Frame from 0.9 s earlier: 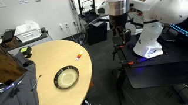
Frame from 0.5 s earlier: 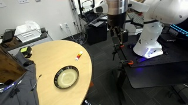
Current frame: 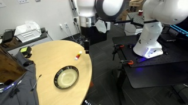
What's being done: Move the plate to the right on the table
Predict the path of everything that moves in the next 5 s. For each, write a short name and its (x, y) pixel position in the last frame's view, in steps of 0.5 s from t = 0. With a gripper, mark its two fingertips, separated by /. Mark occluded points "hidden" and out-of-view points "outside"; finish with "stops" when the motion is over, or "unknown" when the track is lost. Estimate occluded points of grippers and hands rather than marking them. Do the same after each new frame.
cream plate with black patterned rim: (66, 77) (66, 77) (66, 77) (66, 78) (63, 79) (60, 72) (62, 63) (65, 54) (66, 51) stops
gripper: (88, 46)/(87, 53) (80, 62)/(74, 69) (79, 67)/(71, 72) (77, 71)/(72, 74) (74, 72)/(73, 73) (70, 68)/(69, 68) (72, 54)/(71, 54) (75, 49)/(74, 49) (75, 49)/(73, 49) (78, 49)/(71, 49) (81, 45)/(72, 48)

